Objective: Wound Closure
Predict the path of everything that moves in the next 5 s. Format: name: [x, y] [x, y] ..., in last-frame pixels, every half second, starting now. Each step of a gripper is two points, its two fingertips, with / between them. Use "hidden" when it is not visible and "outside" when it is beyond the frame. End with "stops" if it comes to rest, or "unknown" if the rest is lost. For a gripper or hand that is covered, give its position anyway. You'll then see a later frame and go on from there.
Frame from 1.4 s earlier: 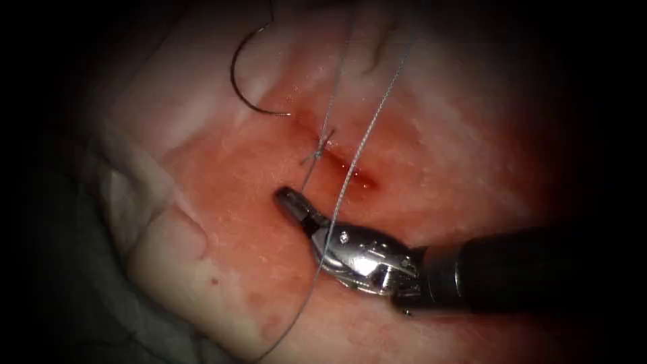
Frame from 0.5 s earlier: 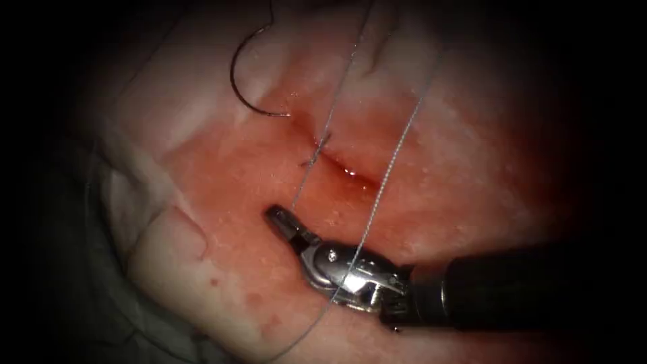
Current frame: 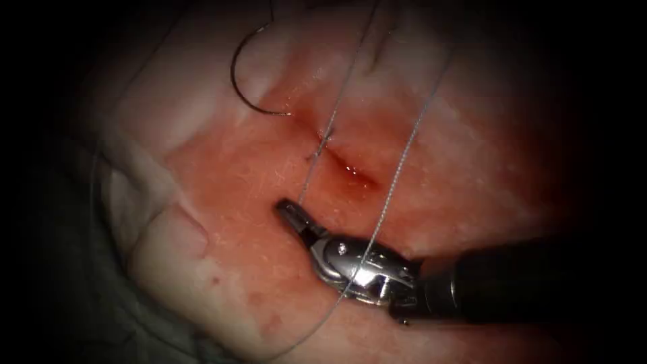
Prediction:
blue-grey suture thread: [378, 190] [381, 188] [383, 185] [352, 183] [305, 181] [293, 177] [291, 177] [288, 179] [288, 180] [286, 182] [283, 183]
left gripper: outside outside outside outside [290, 80]/[287, 94] [276, 175]/[274, 187] [270, 164]/[267, 174] [268, 140]/[266, 149] [271, 134]/[269, 144] [268, 136]/[266, 146] [265, 143]/[263, 154]
right gripper: [278, 205]/[286, 200] [278, 226]/[299, 206] [279, 247]/[311, 211] [270, 224]/[300, 185] [260, 169]/[275, 140] [267, 116]/[270, 107] [275, 109]/[277, 101] [275, 129]/[275, 121] [279, 167]/[272, 154] [293, 196]/[274, 171] [297, 203]/[280, 181]

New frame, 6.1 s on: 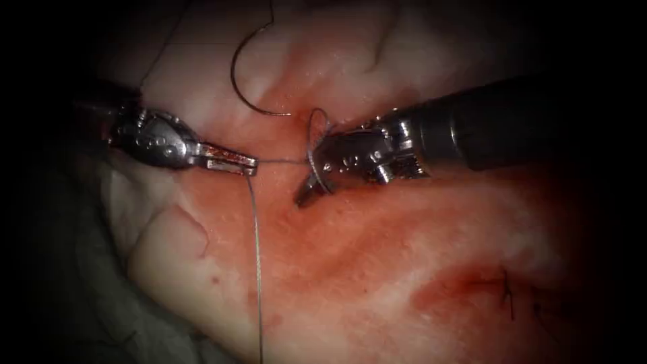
blue-grey suture thread: [276, 187] [262, 196] [248, 206] [240, 215] [235, 225] [232, 226] [231, 221] [250, 191] [231, 214] [248, 207] [243, 202]
left gripper: [257, 162]/[255, 173] [209, 224]/[206, 234] [161, 286]/[158, 295] outside outside outside [101, 350]/[98, 357] [134, 279]/[131, 289] [208, 230]/[206, 245] [244, 181]/[241, 197] [236, 104]/[233, 119]
right gripper: [300, 206]/[295, 200] [317, 172]/[312, 166] [333, 137]/[330, 132] [345, 118]/[342, 113] [353, 110]/[350, 104] [358, 107]/[355, 100] [360, 107]/[358, 101] [423, 91]/[431, 43] [331, 135]/[333, 101] [215, 147]/[216, 127] [166, 173]/[166, 164]

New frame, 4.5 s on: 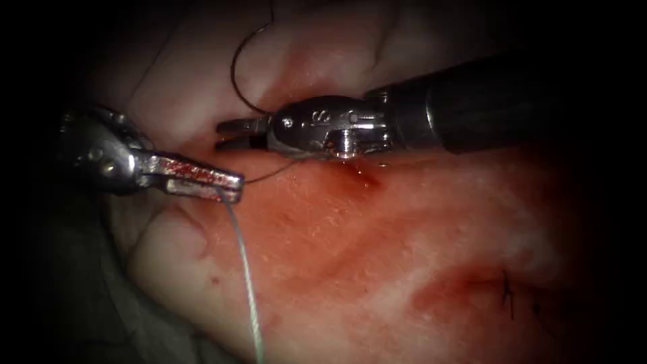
blue-grey suture thread: [248, 207] [243, 202] [252, 202] [261, 202] [282, 199] [307, 195] [327, 192] [337, 192] [334, 192] [330, 192] [325, 192]
left gripper: [244, 181]/[241, 197] [236, 104]/[233, 119] [238, 116]/[235, 129] [240, 127]/[238, 140] [268, 140]/[265, 151] [301, 152]/[298, 163] [326, 159]/[322, 169] [333, 157]/[330, 167] [329, 159]/[326, 169] [325, 162]/[321, 171] [319, 164]/[316, 173]
right gripper: [215, 147]/[216, 127] [166, 173]/[166, 164] [187, 203]/[187, 194] [209, 234]/[208, 224] [255, 210]/[263, 191] [307, 172]/[326, 143] [336, 144]/[359, 117] [336, 132]/[351, 123] [349, 123]/[358, 118] [352, 118]/[357, 115] [341, 116]/[346, 113]

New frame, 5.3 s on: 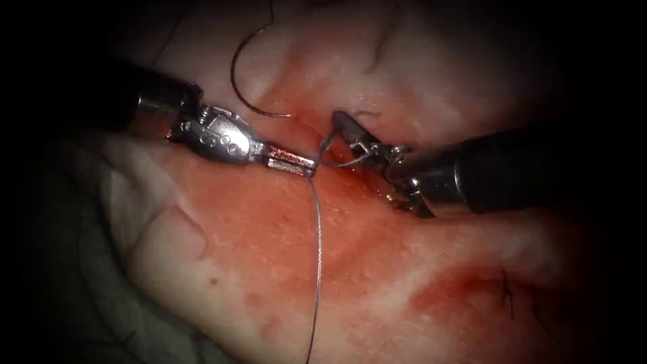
blue-grey suture thread: [322, 192] [317, 185] [311, 177] [319, 176] [330, 177] [341, 177] [356, 178] [369, 180] [372, 180] [376, 180] [378, 180]
left gripper: [316, 165]/[313, 175] [306, 131]/[304, 141] [296, 98]/[294, 108] [310, 67]/[308, 76] [329, 36]/[327, 44] [348, 6]/[346, 12] outside outside outside outside outside
right gripper: [334, 115]/[339, 112] [333, 129]/[339, 124] [333, 142]/[339, 136] [320, 155]/[325, 149] [304, 169]/[307, 162] [287, 182]/[290, 175] [289, 182]/[292, 175] [293, 181]/[296, 174] [290, 183]/[293, 176] [279, 190]/[282, 183] [265, 196]/[268, 189]

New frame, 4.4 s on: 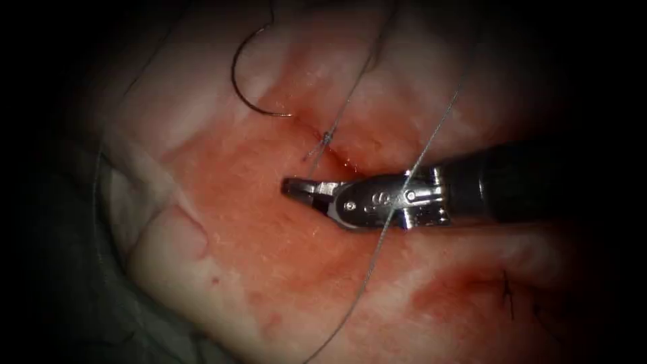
blue-grey suture thread: [376, 180] [378, 180] [384, 182] [379, 177] [360, 172] [352, 169] [347, 167] [356, 169] stops
left gripper: outside outside outside outside [340, 0]/[338, 0] outside outside [313, 0]/[311, 0] [309, 0]/[307, 0] stops
right gripper: [282, 189]/[285, 182] [268, 195]/[271, 188] [275, 209]/[294, 159] [315, 255]/[337, 201] [325, 263]/[349, 202] [309, 188]/[338, 138] [293, 126]/[325, 85] [273, 121]/[304, 81] [264, 117]/[296, 77] [259, 124]/[287, 85] [279, 108]/[283, 102]

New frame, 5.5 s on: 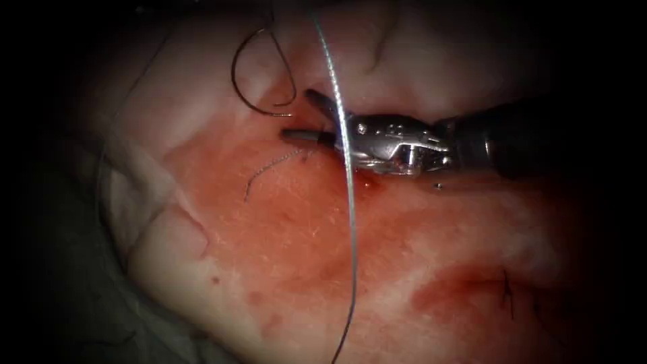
blue-grey suture thread: [348, 167] [369, 171] [478, 178] [420, 186] [296, 199] [253, 214] [330, 231] [376, 241] stops
left gripper: outside outside [451, 18]/[448, 53] [392, 19]/[380, 124] [272, 101]/[252, 206] [224, 188]/[206, 270] [213, 212]/[197, 282] [216, 212]/[208, 273] [239, 177]/[247, 233] [253, 155]/[269, 210] [264, 192]/[265, 198]
right gripper: [280, 133]/[306, 92] [363, 157]/[387, 114] [460, 139]/[483, 99] [488, 124]/[510, 87] [474, 122]/[497, 82] [458, 126]/[481, 85] [434, 131]/[458, 89] [410, 137]/[434, 93] [385, 145]/[408, 97] [373, 150]/[396, 98] [360, 159]/[384, 107]

